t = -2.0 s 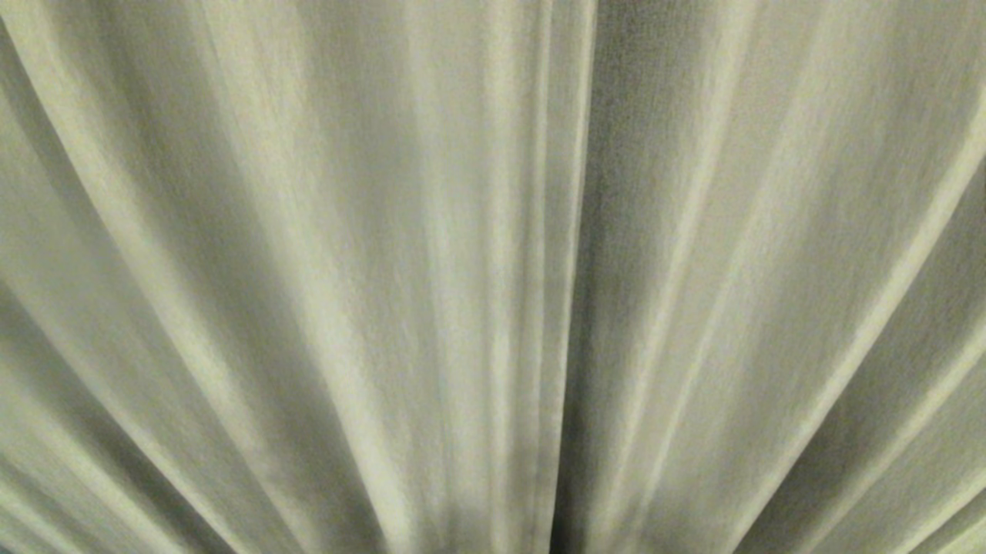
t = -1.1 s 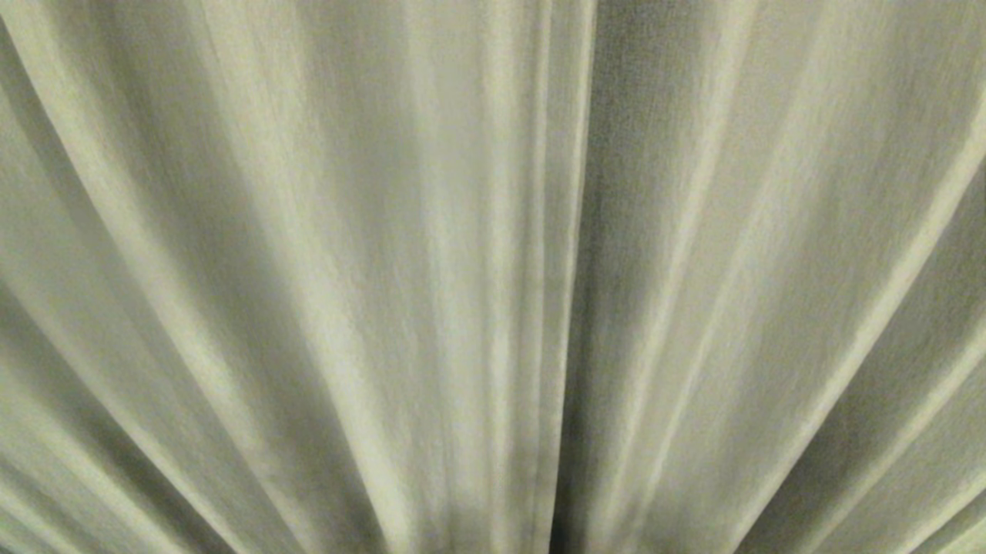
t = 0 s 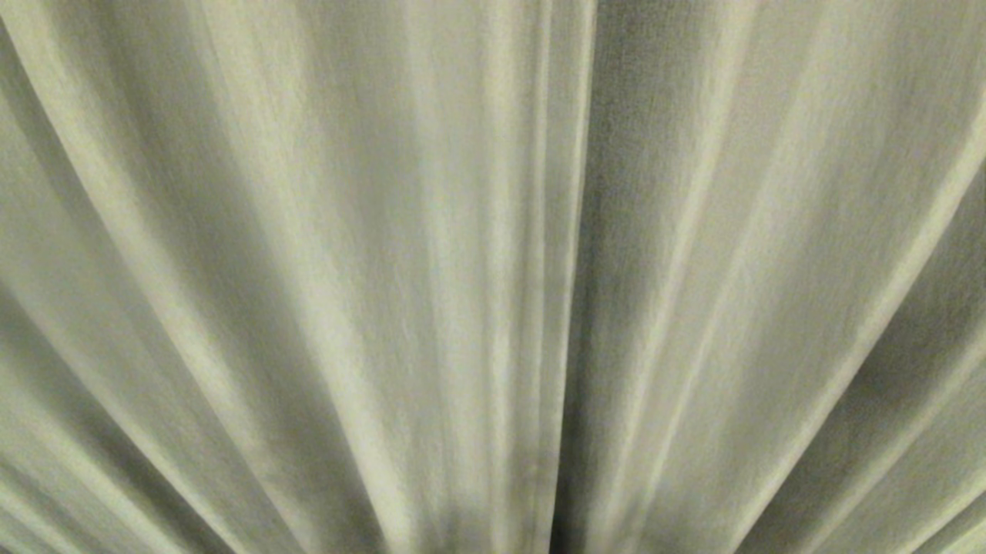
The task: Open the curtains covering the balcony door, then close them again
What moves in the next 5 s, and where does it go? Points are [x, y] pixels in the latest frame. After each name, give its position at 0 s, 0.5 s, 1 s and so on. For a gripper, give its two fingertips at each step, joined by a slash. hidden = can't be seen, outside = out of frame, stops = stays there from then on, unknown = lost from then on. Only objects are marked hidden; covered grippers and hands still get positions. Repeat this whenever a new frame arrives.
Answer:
robot's right gripper: outside outside [967, 244]/outside [968, 197]/outside [897, 131]/outside [843, 119]/[941, 113] [832, 120]/[901, 117] [865, 116]/[868, 116] [875, 104]/[879, 104] [969, 79]/[973, 79] outside

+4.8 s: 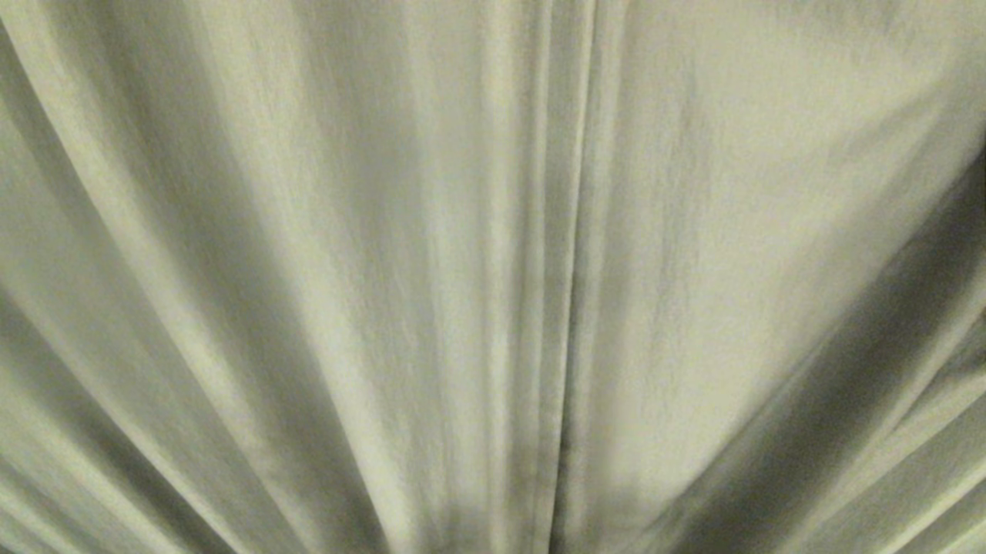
heavy beige curtain: [287, 274] [287, 274] [287, 274] [287, 274] [285, 274] [268, 277] [221, 286] [172, 302] [138, 320] [110, 341] [94, 375]
heavy beige curtain: [780, 280] [785, 280] [796, 280] [808, 281] [820, 284] [827, 288] [832, 295] [829, 299] [842, 312] [862, 328] [888, 375]

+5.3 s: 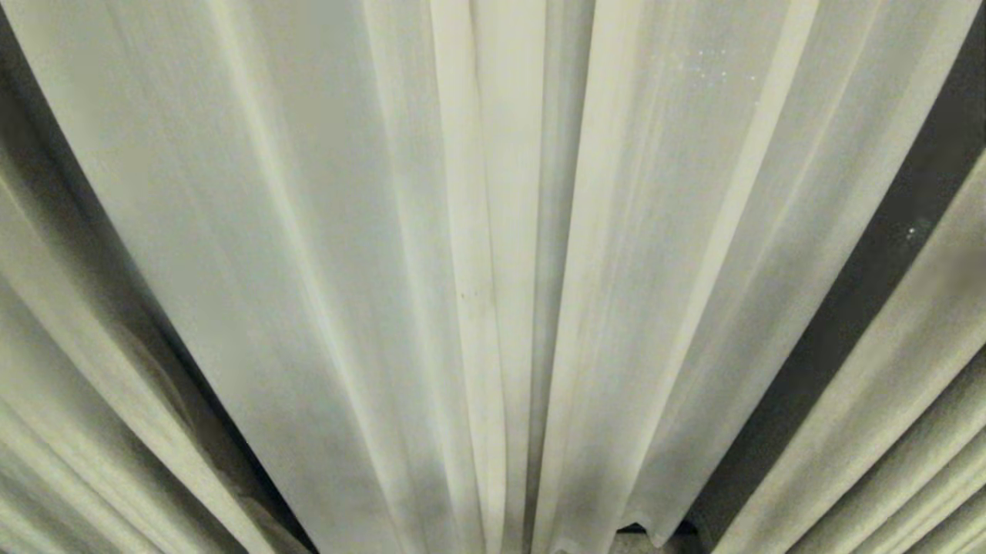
heavy beige curtain: [88, 399] [82, 426] [77, 449] [71, 471] [59, 488] [54, 494] [52, 501] [47, 510] [41, 517] [35, 522] [30, 528]
heavy beige curtain: [900, 412] [916, 466] [926, 486] [935, 502] [939, 509] [943, 514] [943, 511] hidden hidden hidden hidden
robot's right gripper: outside outside outside [982, 415]/[984, 415] [967, 518]/[969, 518] outside outside outside stops

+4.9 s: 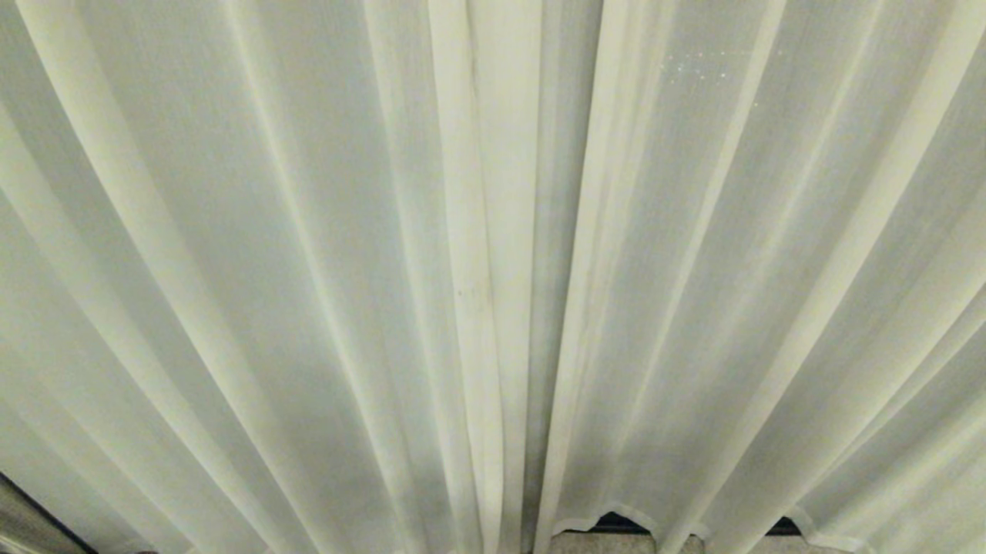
robot's left gripper: outside outside outside outside outside outside [7, 447]/[10, 450] [121, 234]/[123, 235] [264, 147]/[267, 147] [350, 110]/[370, 111] [380, 115]/[440, 120]

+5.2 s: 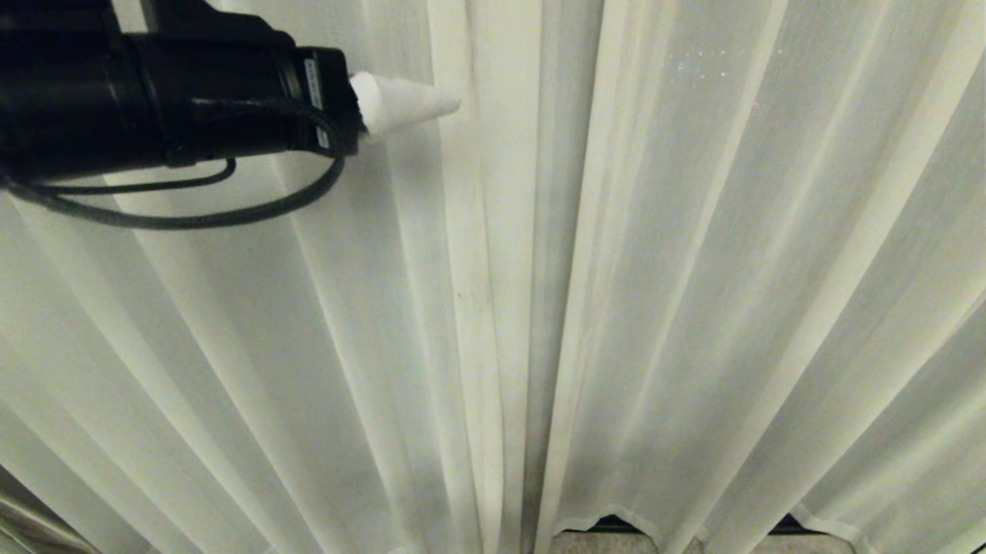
sheer white curtain: [270, 272] [270, 272] [270, 272] [269, 272] [267, 272] [265, 272] [261, 273] [252, 276] [230, 281] [209, 287] [191, 290]
sheer white curtain: [758, 271] [758, 271] [758, 271] [758, 271] [757, 271] [755, 271] [751, 271] [747, 271] stops
robot's left gripper: [389, 107]/[457, 111] [425, 70]/[507, 70] [432, 57]/[517, 57] [441, 70]/[524, 77] [436, 81]/[518, 89] [443, 81]/[507, 88] [469, 86]/[471, 86] [444, 80]/[446, 80] [378, 54]/[381, 54] [312, 64]/[315, 64] [269, 65]/[272, 65]

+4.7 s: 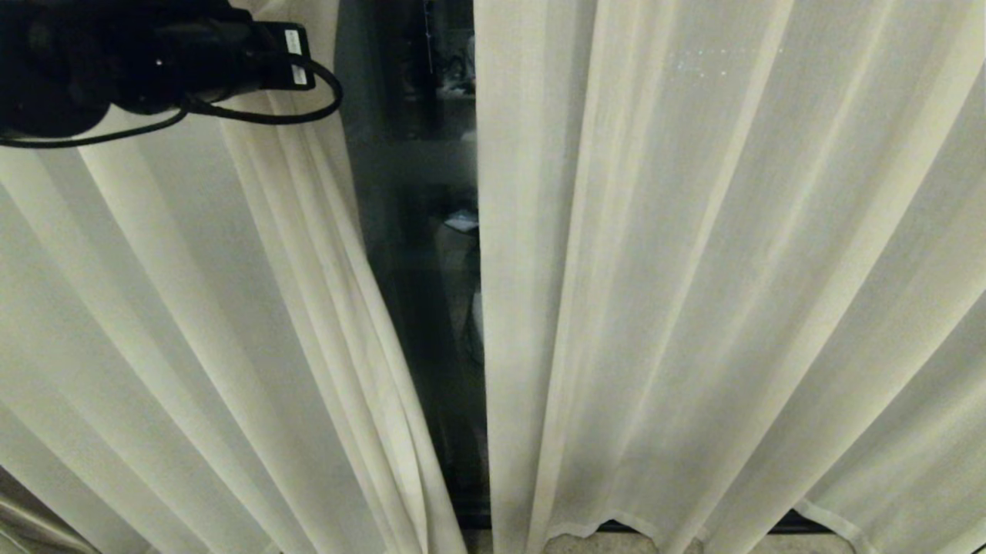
heavy beige curtain: [32, 525] [32, 525] [32, 525] [32, 525] [32, 525] [30, 528] [31, 528] [38, 520] [46, 512] [52, 507] [54, 505]
sheer white curtain: [199, 289] [184, 291] stops
sheer white curtain: [733, 269] [748, 271] [748, 271] [742, 271] [740, 270] [752, 271] [772, 276] [812, 289] [844, 305] [872, 328] [887, 345]
robot's left gripper: [293, 63]/[296, 63] [254, 80]/[257, 80] [240, 87]/[243, 87] [226, 88]/[229, 88] [219, 88]/[222, 88] stops

